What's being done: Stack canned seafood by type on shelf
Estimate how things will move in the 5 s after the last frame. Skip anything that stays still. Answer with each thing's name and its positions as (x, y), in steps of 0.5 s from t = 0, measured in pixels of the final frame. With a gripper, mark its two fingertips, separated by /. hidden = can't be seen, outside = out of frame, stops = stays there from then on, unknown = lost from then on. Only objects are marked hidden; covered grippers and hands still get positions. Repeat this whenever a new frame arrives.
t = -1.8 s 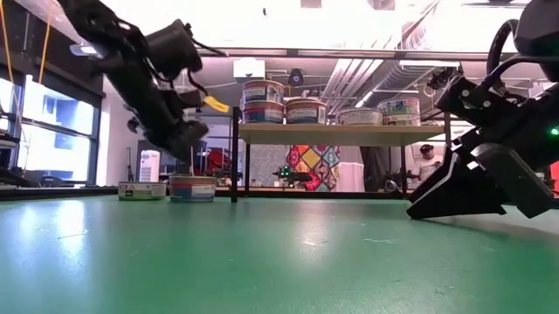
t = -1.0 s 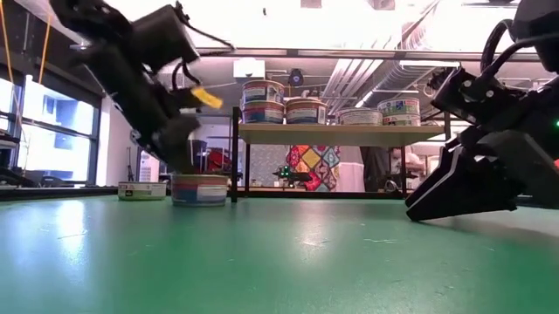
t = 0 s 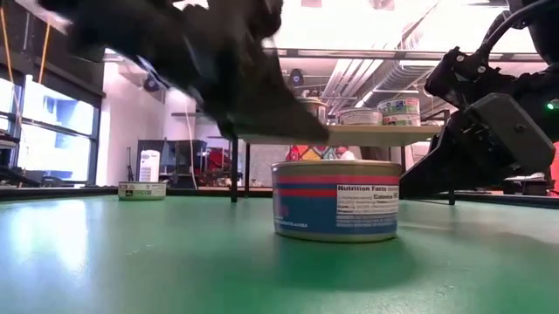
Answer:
blue and red seafood can: (336, 201) (332, 191) (328, 182) (330, 179) (334, 177) (337, 176) (366, 167) (394, 87) (398, 5) (396, 1) (391, 0)
robot's left gripper: (325, 137)/(325, 137) (328, 152)/(328, 152) (310, 177)/(310, 177) (299, 190)/(299, 190) (302, 187)/(302, 187) (293, 190)/(293, 190) (250, 192)/(250, 192) (289, 98)/(289, 98) outside outside outside
robot's right gripper: (389, 193)/(391, 191) (388, 192)/(390, 190) (389, 191)/(389, 192) (375, 133)/(355, 125) (376, 117)/(333, 99) (356, 157)/(312, 142) (365, 197)/(337, 185) (401, 56)/(380, 63) outside outside outside

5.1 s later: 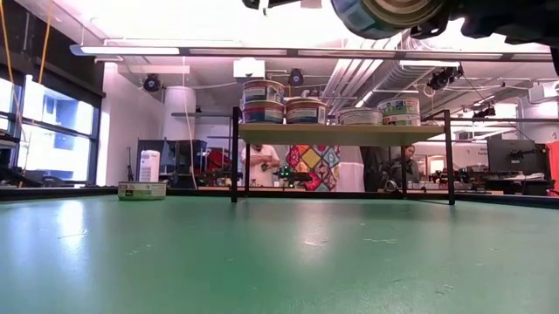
blue and red seafood can: (390, 0) (356, 66) (306, 150) (317, 148) (338, 143) (334, 123) (313, 92) (306, 85) stops
robot's left gripper: outside (327, 49)/(339, 51) (285, 135)/(292, 144) (287, 134)/(294, 143) (271, 143)/(279, 158) (213, 147)/(223, 164) (215, 143)/(227, 160) stops
robot's right gripper: outside outside/(370, 20) (363, 104)/(341, 84) (319, 133)/(301, 113) (331, 139)/(319, 125) (342, 55)/(339, 34) (308, 76)/(306, 61) (305, 86)/(304, 72) (308, 93)/(306, 72) (313, 98)/(309, 78) (317, 89)/(313, 71)

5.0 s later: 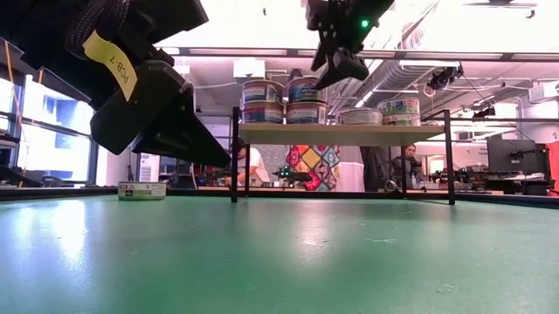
green and white tuna can: (142, 191) (142, 191) (142, 191) (142, 191) (142, 191) (142, 191) (163, 193) (203, 198) (323, 208) (338, 211) (342, 185)
robot's left gripper: (215, 144)/(227, 160) (196, 138)/(209, 149) (197, 150)/(208, 160) (131, 93)/(141, 93) (124, 152)/(124, 152) (143, 177)/(143, 177) (145, 192)/(145, 192) (181, 186)/(181, 186) (310, 169)/(310, 169) (328, 162)/(328, 162) (309, 211)/(309, 211)
robot's right gripper: (317, 89)/(313, 71) (313, 76)/(312, 64) (308, 87)/(309, 85) (323, 93)/(320, 95) (410, 87)/(406, 90) (409, 78)/(405, 80) (408, 75)/(405, 78) (407, 72)/(404, 75) (407, 70)/(403, 73) (427, 53)/(421, 57) (429, 55)/(423, 59)

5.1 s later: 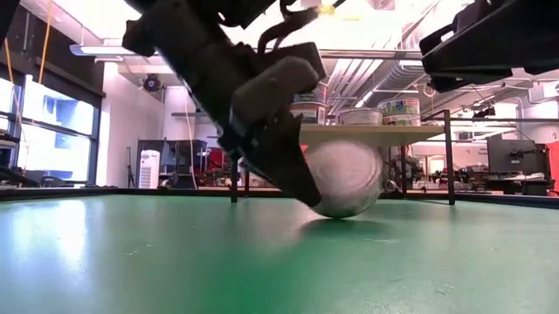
green and white tuna can: (342, 178) (347, 188) (351, 198) (355, 208) (355, 208) (352, 207) (349, 206) (352, 205) (351, 204) (349, 202) (348, 200)
robot's left gripper: (313, 204)/(313, 204) (326, 170)/(326, 170) (337, 188)/(337, 188) (362, 166)/(362, 166) (350, 186)/(350, 186) (339, 178)/(339, 178) (334, 184)/(334, 184) (329, 198)/(329, 198) (326, 211)/(326, 211) (322, 215)/(322, 215) (321, 216)/(321, 216)
robot's right gripper: (433, 60)/(426, 64) (396, 149)/(383, 139) (428, 149)/(411, 148) (456, 116)/(433, 122) (450, 116)/(429, 122) (451, 117)/(429, 122) (466, 110)/(426, 116) (425, 146)/(390, 130) (420, 148)/(390, 139) (402, 161)/(382, 155) (416, 180)/(380, 153)

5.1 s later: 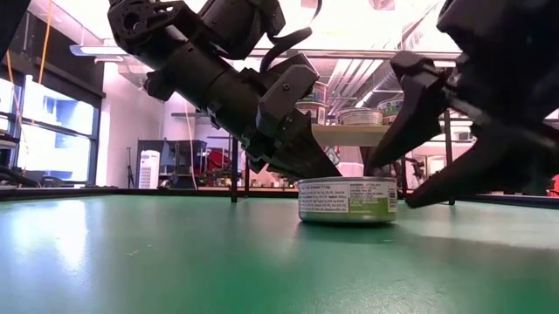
green and white tuna can: (348, 200) (345, 190) (343, 183) (340, 176) (347, 171) (378, 144) (378, 63) (372, 17) (365, 78) (365, 89) (364, 95)
robot's left gripper: (321, 216)/(321, 216) (320, 217)/(320, 217) (320, 218)/(320, 218) (311, 228)/(311, 228) (314, 221)/(314, 221) (296, 171)/(296, 171) (227, 139)/(227, 139) (188, 168)/(188, 168) (192, 167)/(192, 167) stops
robot's right gripper: (406, 200)/(373, 166) (373, 203)/(350, 162) (373, 207)/(347, 166) (355, 188)/(341, 150) (351, 187)/(345, 170) (389, 158)/(381, 144) (407, 34)/(400, 28) outside (367, 81)/(366, 71) (367, 99)/(366, 88) (366, 101)/(364, 86)

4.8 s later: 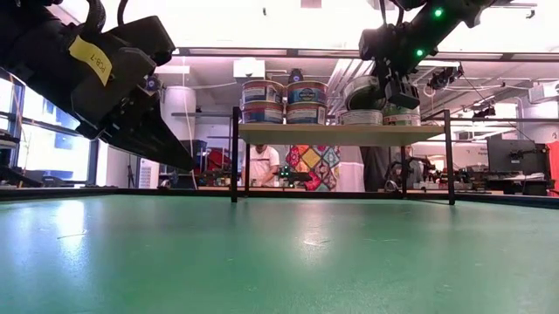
green and white tuna can: (364, 94) (364, 96) (362, 95) (362, 100) (362, 101) stops
robot's left gripper: (192, 166)/(192, 166) (192, 166)/(192, 166) (192, 166)/(192, 166) (192, 166)/(192, 166) (193, 166)/(193, 166) (193, 165)/(193, 165) (193, 165)/(193, 165) (193, 165)/(193, 165) (195, 165)/(195, 165) (257, 103)/(257, 103) (284, 6)/(284, 6)
robot's right gripper: (368, 99)/(366, 86) (366, 103)/(364, 84) (364, 92)/(362, 75) (371, 98)/(369, 86) (365, 84)/(362, 84) (363, 90)/(363, 90) (365, 94)/(366, 94) (366, 94)/(367, 94) (381, 98)/(377, 101) (472, 67)/(471, 67) (498, 49)/(497, 50)

